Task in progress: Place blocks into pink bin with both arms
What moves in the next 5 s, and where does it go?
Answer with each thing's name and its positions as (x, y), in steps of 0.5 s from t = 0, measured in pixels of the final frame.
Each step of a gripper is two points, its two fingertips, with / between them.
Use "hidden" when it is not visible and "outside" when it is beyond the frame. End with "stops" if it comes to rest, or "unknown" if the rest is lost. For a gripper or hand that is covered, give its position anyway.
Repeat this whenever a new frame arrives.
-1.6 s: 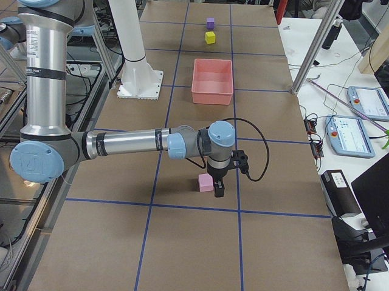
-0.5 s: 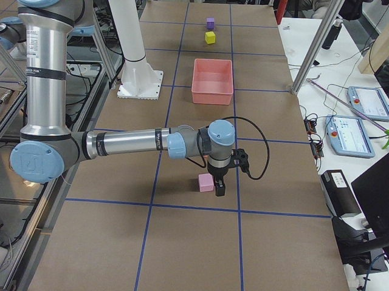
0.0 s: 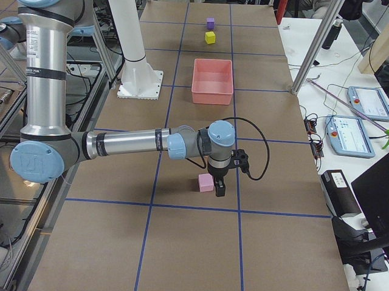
purple block: (210, 23) (210, 23) (210, 23) (210, 23) (210, 23) (210, 24) (212, 22) (212, 33) (212, 47) (210, 60) (213, 84)
robot's left gripper: outside/(214, 2) (214, 5)/(213, 9) (214, 14)/(213, 18) (212, 17)/(211, 22) (211, 18)/(210, 23) (211, 21)/(210, 24) (213, 20)/(213, 23) (216, 21)/(217, 22) (212, 44)/(213, 45) (209, 60)/(211, 62) (206, 48)/(207, 53)
robot's right gripper: (214, 176)/(219, 195) (214, 176)/(218, 195) (214, 176)/(218, 195) (214, 176)/(218, 195) (214, 176)/(218, 195) (214, 176)/(218, 195) (214, 176)/(218, 195) (217, 170)/(223, 188) (218, 169)/(224, 187) stops

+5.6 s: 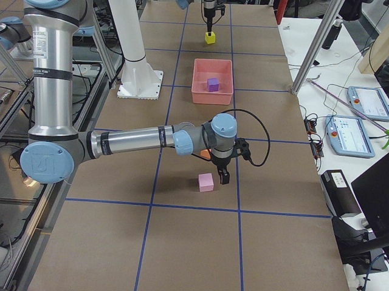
yellow block: (210, 38) (210, 38) (210, 38) (210, 38) (210, 38) (211, 38) (212, 38) (212, 43) (208, 60) (204, 77) (204, 79)
robot's left gripper: (211, 28)/(211, 35) (213, 25)/(214, 32) (214, 30)/(216, 36) (214, 32)/(216, 38) (213, 35)/(215, 41) (211, 38)/(213, 43) (211, 38)/(212, 41) (214, 43)/(216, 46) (210, 55)/(214, 60) (210, 44)/(212, 50) (219, 21)/(216, 28)
robot's right gripper: (216, 164)/(222, 182) (216, 164)/(222, 182) (216, 165)/(222, 182) (216, 165)/(222, 182) (216, 165)/(222, 182) (216, 165)/(222, 182) (216, 165)/(222, 182) (216, 164)/(222, 182) (217, 162)/(223, 180) (219, 152)/(224, 169) (218, 138)/(219, 154)

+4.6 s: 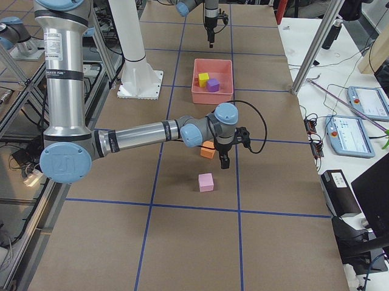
orange block: (208, 150) (208, 150) (208, 150) (208, 149) (208, 147) (209, 149) (210, 150) (211, 144) (213, 139) (214, 124) (216, 94)
robot's left gripper: (210, 41)/(212, 48) (220, 18)/(217, 25) (223, 12)/(219, 18) stops
robot's right gripper: (219, 150)/(223, 167) (218, 137)/(218, 152) (213, 141)/(211, 155) (209, 144)/(207, 157) (209, 138)/(207, 152) (209, 138)/(206, 152) (210, 141)/(208, 154) (208, 145)/(206, 158) (209, 145)/(208, 153) (215, 121)/(214, 130) (216, 84)/(214, 92)

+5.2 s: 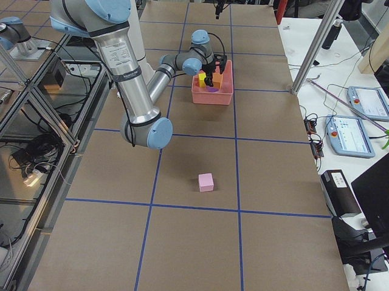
orange block: (216, 80) hidden hidden hidden hidden (202, 88) stops
robot's right gripper: (213, 77)/(211, 86) (212, 82)/(209, 92) (222, 103)/(224, 114) (225, 129)/(231, 142) (221, 152)/(228, 167) (212, 166)/(216, 182) (213, 171)/(215, 188) (211, 172)/(213, 189) (208, 171)/(210, 188) (203, 174)/(206, 190) (202, 176)/(205, 191)

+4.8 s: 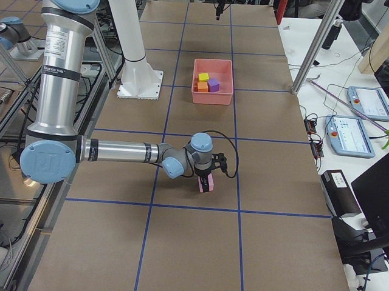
pink block: (206, 182) (214, 166) (222, 149) (221, 120) (218, 89) (219, 83) (221, 88) (223, 91) stops
robot's left gripper: (222, 14)/(218, 20) (222, 14)/(218, 20) (222, 14)/(219, 20) (222, 14)/(219, 20) (223, 15)/(219, 21) (224, 17)/(221, 23) (224, 16)/(220, 23) (224, 16)/(220, 22) (223, 11)/(220, 17) outside/(219, 2) outside
robot's right gripper: (202, 175)/(206, 191) (205, 175)/(207, 186) (218, 148)/(220, 158) (224, 108)/(224, 118) (219, 81)/(218, 90) (215, 75)/(214, 88) (215, 81)/(214, 93) (222, 103)/(224, 114) (223, 133)/(228, 146) (215, 158)/(221, 173) (213, 174)/(218, 193)

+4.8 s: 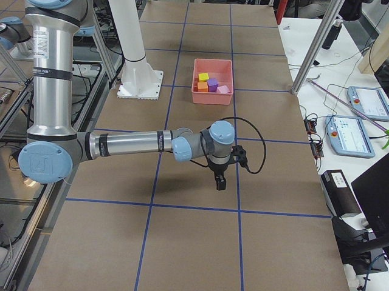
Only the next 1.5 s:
robot's right gripper: (214, 169)/(219, 187) (211, 178)/(216, 197) (207, 183)/(211, 203) (206, 184)/(210, 204)

